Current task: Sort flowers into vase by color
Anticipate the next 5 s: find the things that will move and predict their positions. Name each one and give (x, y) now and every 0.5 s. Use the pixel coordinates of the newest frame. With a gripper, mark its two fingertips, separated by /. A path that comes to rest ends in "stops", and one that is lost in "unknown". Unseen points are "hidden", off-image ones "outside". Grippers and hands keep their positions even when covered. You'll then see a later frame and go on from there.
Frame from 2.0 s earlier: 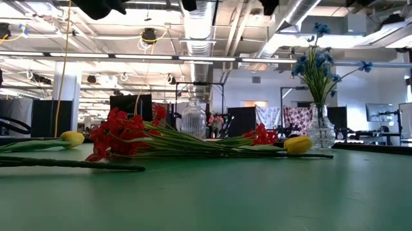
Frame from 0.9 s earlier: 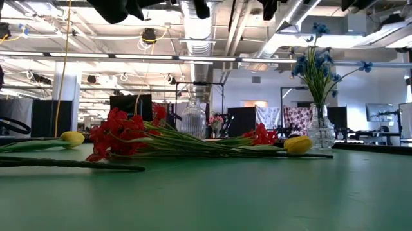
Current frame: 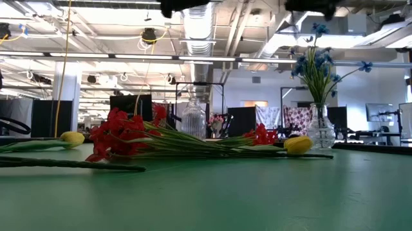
blue flower bunch: hidden (320, 10) (331, 19) (337, 27) (326, 30) (313, 37) (309, 49) (307, 63) (309, 63) (315, 64) (322, 64)
blue flower bunch: (321, 77) (321, 77) (321, 77) (321, 77) (321, 77) (319, 78) (320, 81) (323, 84) (323, 84) (325, 84) (328, 83)
robot's left gripper: (210, 2)/outside (180, 31)/(184, 22) (182, 30)/(185, 20) (182, 30)/(185, 20) (182, 30)/(185, 20) (182, 31)/(185, 22) stops
robot's right gripper: (285, 6)/(285, 8) (314, 38)/(315, 39) (325, 49)/(326, 49) (333, 59)/(334, 59) (317, 55)/(319, 56) (309, 63)/(310, 63) (303, 76)/(305, 76) (308, 86)/(310, 86) (308, 86)/(311, 86) (310, 83)/(316, 82) (317, 85)/(326, 82)

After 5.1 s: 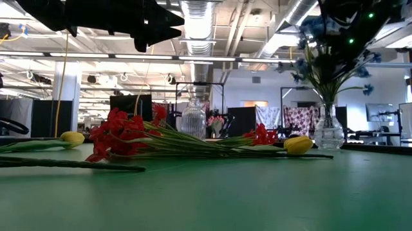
blue flower bunch: (324, 64) (326, 64) (328, 64) (329, 64) (330, 64) (331, 64) (332, 64) (333, 64) stops
robot's left gripper: (182, 34)/(185, 24) (182, 33)/(185, 23) (182, 33)/(185, 23) (183, 33)/(185, 23) (183, 33)/(185, 23) (183, 33)/(185, 23) (182, 35)/(185, 26) (182, 36)/(185, 26) (181, 42)/(184, 33) stops
robot's right gripper: (319, 85)/(327, 81) (329, 79)/(336, 76) (331, 70)/(337, 66) (360, 73)/(357, 69) (367, 74)/(362, 68) (356, 51)/(357, 49) (353, 12)/(354, 21) outside (309, 31)/(309, 31) (308, 19)/(309, 19) outside

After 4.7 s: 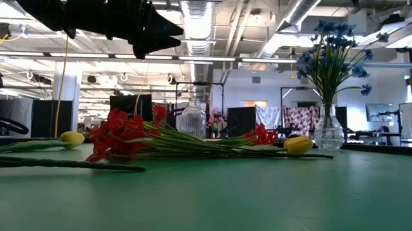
yellow tulip: (42, 144) (42, 144) (42, 144) (42, 144) (42, 144) (42, 144) (42, 144) (73, 117) (136, 67) (191, 28) (200, 34)
robot's left gripper: (181, 44)/(184, 34) (183, 47)/(182, 35) (137, 109)/(144, 102) (52, 117)/(61, 113) outside/(1, 123) outside outside (19, 138)/(19, 138) (153, 63)/(153, 63) (194, 28)/(194, 28) (203, 39)/(203, 39)
robot's right gripper: outside outside outside outside outside outside outside outside outside outside (320, 0)/(319, 1)

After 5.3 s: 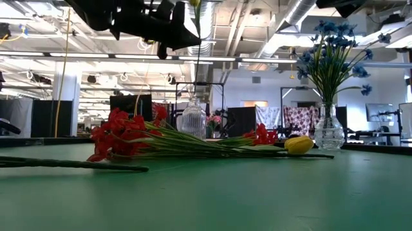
yellow tulip: (198, 39) (200, 44) (203, 62) (203, 67) (205, 66) (207, 63) stops
yellow tulip: (180, 138) (180, 138) (180, 138) (180, 138) (180, 138) (180, 138) (180, 138) (180, 138) (180, 138) (180, 137) (176, 117)
robot's left gripper: (202, 43)/(202, 43) (204, 54)/(205, 54) (204, 70)/(204, 70) (203, 79)/(203, 79) (191, 93)/(193, 90) (167, 104)/(168, 104) (168, 123)/(171, 123) (178, 134)/(180, 134) (172, 144)/(174, 145) (171, 145)/(171, 145) (166, 120)/(166, 120)

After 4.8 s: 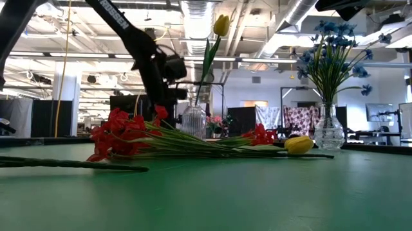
yellow tulip: (179, 133) (173, 92) (179, 17) (183, 1) hidden hidden hidden hidden (196, 1) (232, 5) (232, 9)
robot's left gripper: (170, 135)/(170, 135) (161, 92)/(161, 92) (176, 21)/(176, 21) outside outside outside outside outside outside outside outside
robot's right gripper: (320, 7)/(319, 8) (319, 5)/(318, 6) outside outside outside outside (231, 2)/outside outside (228, 3)/(228, 2) (224, 4)/(224, 3) outside

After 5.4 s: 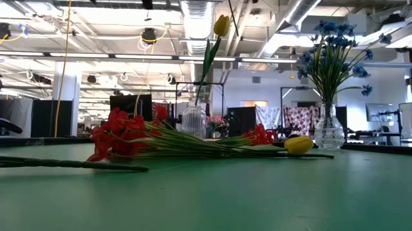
yellow tulip: (232, 12) (231, 12) (231, 12) (230, 12) (230, 12) (230, 12) (230, 12) (230, 12) (231, 11) (229, 8) (192, 11)
robot's right gripper: outside outside outside outside outside outside outside outside outside outside outside/(239, 1)

